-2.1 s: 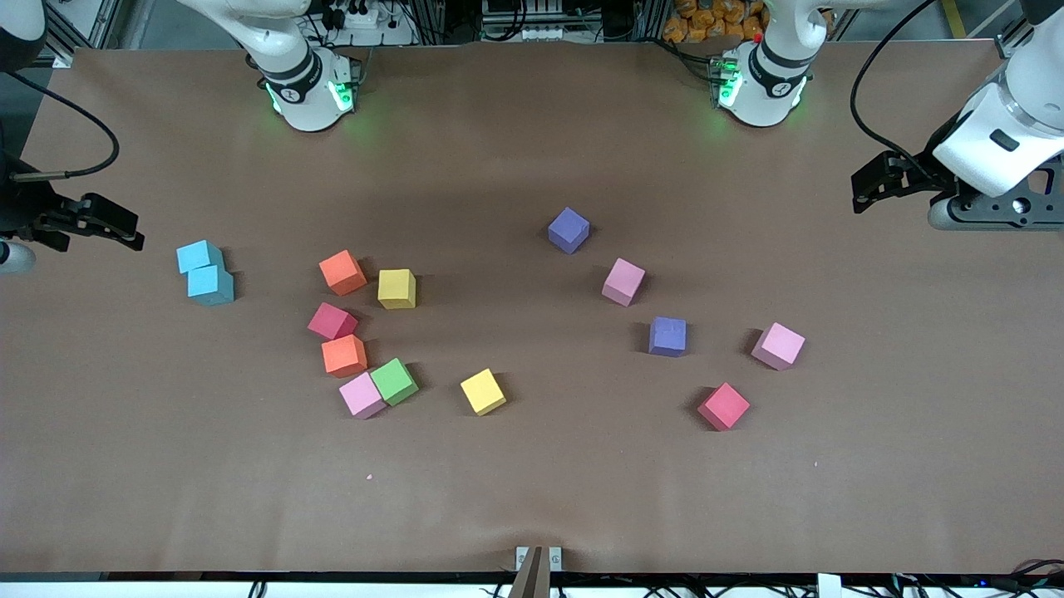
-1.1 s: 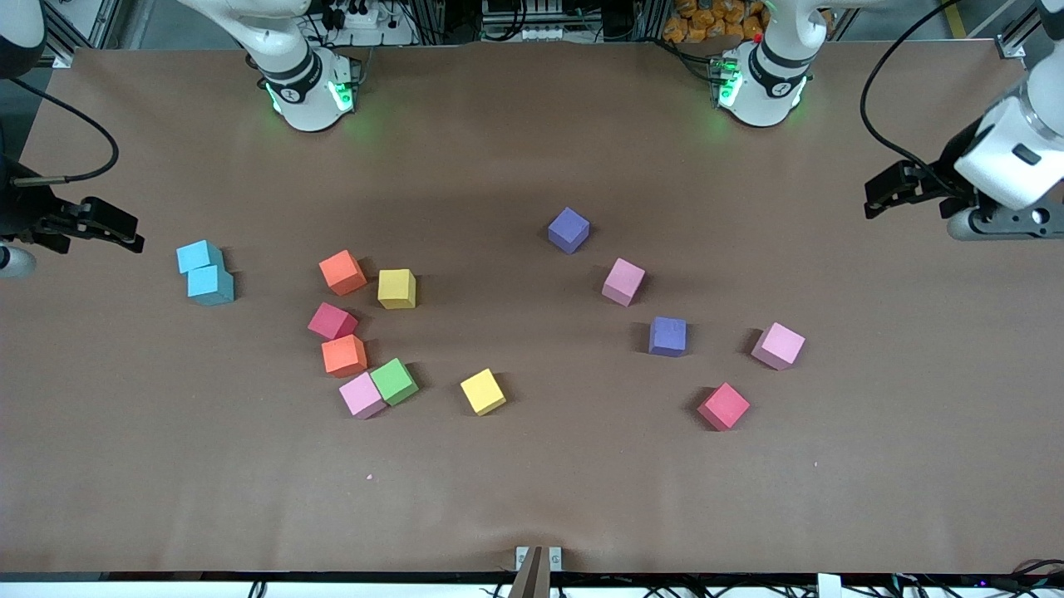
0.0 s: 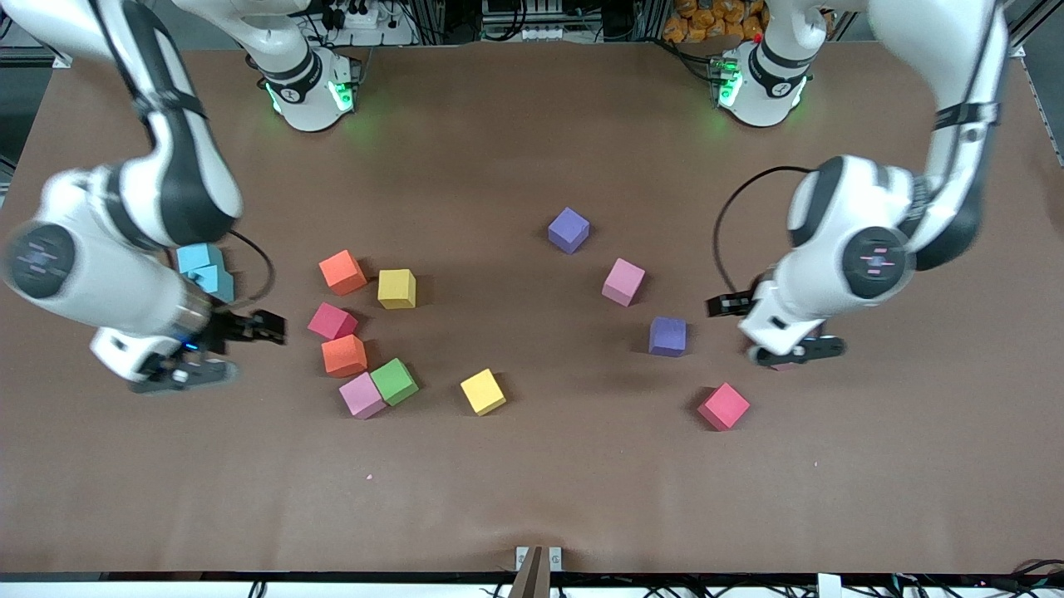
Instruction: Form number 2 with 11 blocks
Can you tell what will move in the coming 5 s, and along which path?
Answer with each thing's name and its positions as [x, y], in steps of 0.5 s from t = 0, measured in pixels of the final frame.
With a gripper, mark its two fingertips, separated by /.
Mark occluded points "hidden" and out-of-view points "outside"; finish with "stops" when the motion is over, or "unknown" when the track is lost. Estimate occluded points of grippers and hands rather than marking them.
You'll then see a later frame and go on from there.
orange cube: [344, 355] [344, 355] [344, 355] [344, 355] [344, 355] [344, 355] [340, 356] [326, 358] [312, 360] hidden [326, 352]
robot's left gripper: [714, 312]/[765, 304] [684, 321]/[732, 312] [679, 332]/[725, 324] [654, 343]/[698, 336] [649, 345]/[692, 339] [651, 349]/[675, 343] [605, 333]/[630, 326] [515, 258]/[540, 253] [490, 210]/[513, 209] [484, 198]/[507, 197] [466, 212]/[508, 207]
robot's right gripper: [233, 351]/[286, 341] [318, 368]/[364, 354] [327, 361]/[370, 343] [322, 367]/[365, 349] [326, 370]/[368, 352] [328, 372]/[369, 353] [315, 373]/[357, 356] [323, 370]/[350, 359] [302, 376]/[329, 361] [295, 377]/[320, 354] [308, 369]/[328, 342]

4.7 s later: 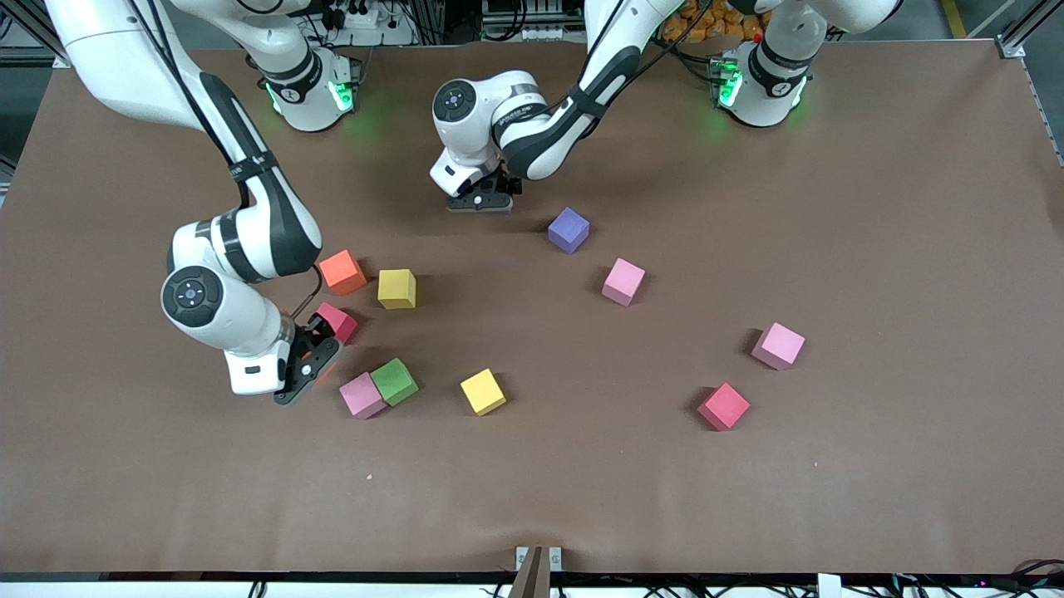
orange cube: hidden [328, 349] [379, 288] [426, 233] [439, 221] [453, 209] [466, 197] stops
robot's left gripper: [475, 198]/[507, 196] [488, 237]/[530, 222] [542, 268]/[573, 239] [581, 270]/[607, 238] [618, 296]/[639, 260] [614, 293]/[633, 256] [576, 261]/[596, 226] [561, 250]/[581, 217] [561, 250]/[576, 224] [567, 248]/[573, 224] [575, 241]/[574, 216]
robot's right gripper: [304, 374]/[327, 350] [314, 368]/[331, 340] [377, 328]/[387, 298] [428, 243]/[429, 215] [448, 223]/[449, 198] [460, 208]/[464, 184] [468, 207]/[471, 183] stops

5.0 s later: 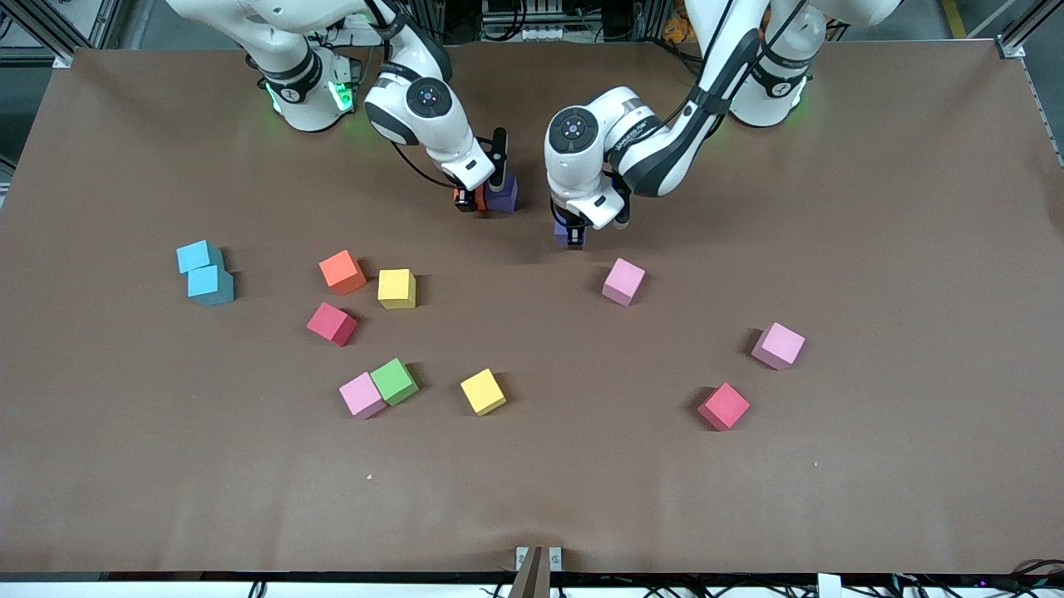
purple cube: [569, 229] [571, 228] [565, 217] [543, 205] [534, 198] [525, 199] stops
yellow cube: [396, 289] [396, 289] [396, 289] [396, 289] [396, 289] [396, 289] [396, 289] [397, 291] [412, 291] [457, 266] [493, 243]
robot's left gripper: [575, 241]/[574, 216] [581, 249]/[578, 223] [569, 233]/[568, 208] [546, 220]/[545, 196] [539, 212]/[538, 188] [529, 212]/[528, 189] [525, 215]/[524, 191] [534, 216]/[533, 179] [567, 241]/[573, 200] [626, 292]/[640, 251] [626, 294]/[640, 256]
robot's right gripper: [473, 207]/[475, 182] [470, 213]/[474, 177] [446, 224]/[452, 188] [414, 254]/[422, 216] [396, 292]/[404, 252] [393, 307]/[401, 267] [401, 307]/[408, 268] [392, 311]/[398, 278] [400, 306]/[408, 281] [445, 276]/[464, 256] [479, 239]/[506, 235]

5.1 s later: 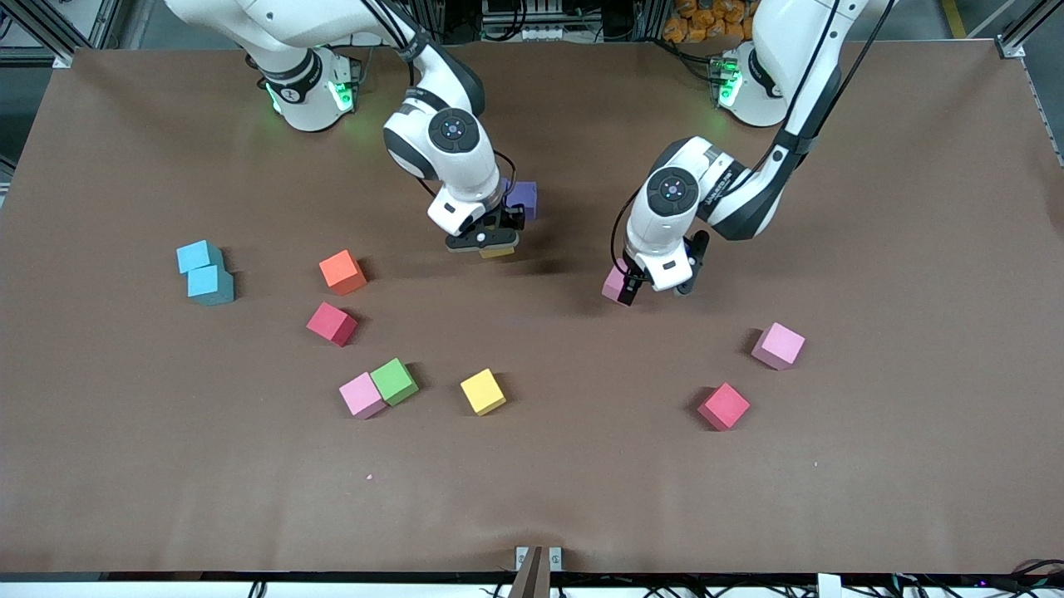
pink cube: [623, 281] [623, 281] [618, 295] [612, 309] [609, 317] hidden hidden hidden hidden hidden hidden
robot's left gripper: [625, 296]/[639, 258] [620, 300]/[634, 263] [620, 303]/[630, 279] [609, 316]/[628, 297] [597, 331]/[622, 318] [574, 319]/[600, 308] [574, 320]/[601, 309] [571, 317]/[597, 307] [552, 308]/[579, 301] [533, 300]/[559, 294] [517, 285]/[543, 282]
robot's right gripper: [481, 239]/[509, 236] [497, 238]/[524, 240] [505, 229]/[531, 232] [504, 233]/[530, 236] [504, 235]/[529, 238] [504, 234]/[529, 238] [499, 233]/[534, 237] [496, 230]/[537, 236] [478, 227]/[522, 231] [425, 263]/[470, 251] [357, 323]/[398, 297]

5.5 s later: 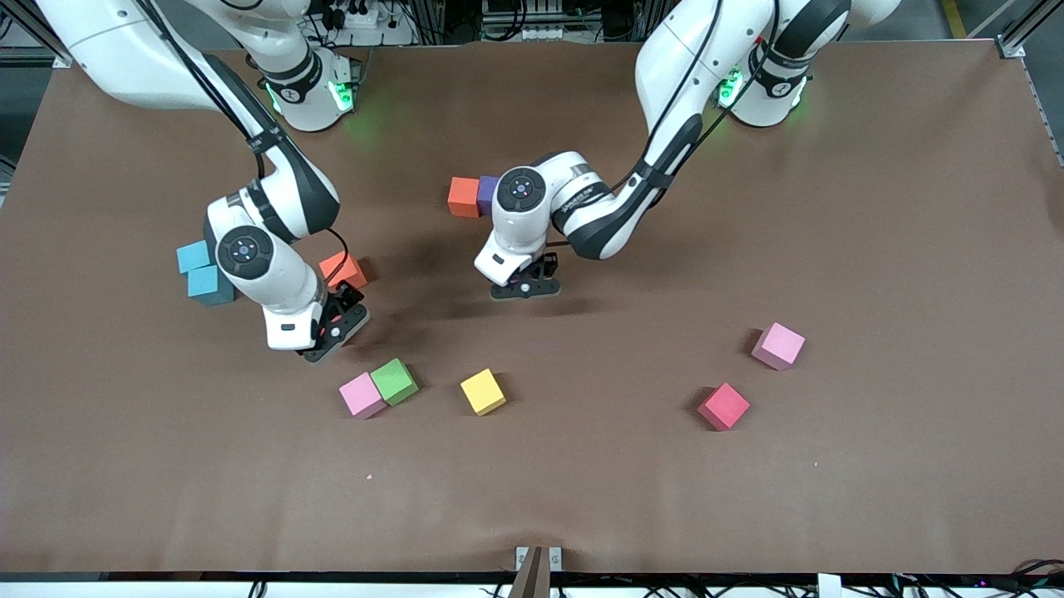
red cube: hidden [332, 327] [332, 328] [331, 329] [332, 329] [332, 329] [338, 330] [393, 315] [453, 283] [473, 267] [473, 267]
robot's left gripper: [505, 281]/[531, 279] [499, 276]/[526, 274] [498, 275]/[525, 273] [498, 274]/[525, 272] [498, 271]/[525, 270] [487, 267]/[528, 264] [492, 287]/[536, 278] [605, 366]/[643, 339] [707, 405]/[732, 366] [720, 405]/[743, 367] [725, 418]/[746, 379]
robot's right gripper: [320, 345]/[354, 313] [325, 346]/[354, 312] [305, 349]/[332, 313] [318, 344]/[343, 307] [321, 344]/[345, 307] [316, 345]/[338, 309] [328, 340]/[341, 317] [384, 329]/[394, 304] [456, 287]/[462, 263] [471, 276]/[473, 253] [479, 274]/[480, 251]

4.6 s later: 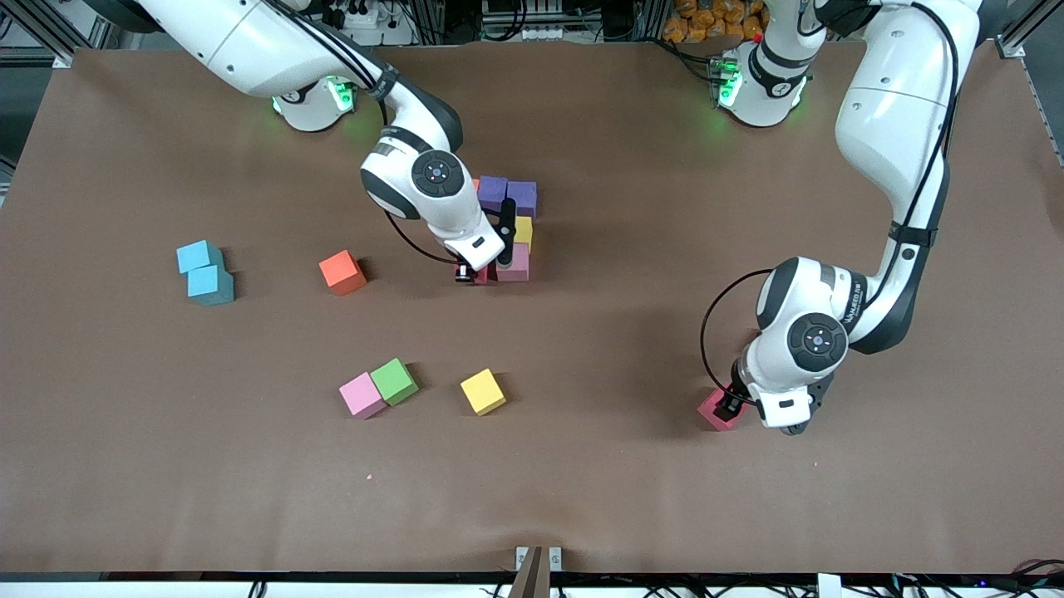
robot's left gripper: [722, 407]/[745, 368] [725, 419]/[746, 381] [724, 426]/[744, 387] [721, 430]/[742, 391] [703, 431]/[726, 392] [747, 417]/[775, 378] [782, 378]/[811, 336] [820, 347]/[859, 310] [872, 308]/[915, 272] [886, 283]/[945, 266] [855, 277]/[918, 272]
robot's right gripper: [473, 275]/[475, 252] [476, 276]/[478, 253] [471, 279]/[474, 256] [478, 277]/[481, 255] [481, 277]/[484, 255] [483, 275]/[486, 253] [482, 279]/[486, 247] [468, 294]/[476, 254] [413, 327]/[429, 286] [371, 362]/[391, 320] [370, 381]/[391, 339]

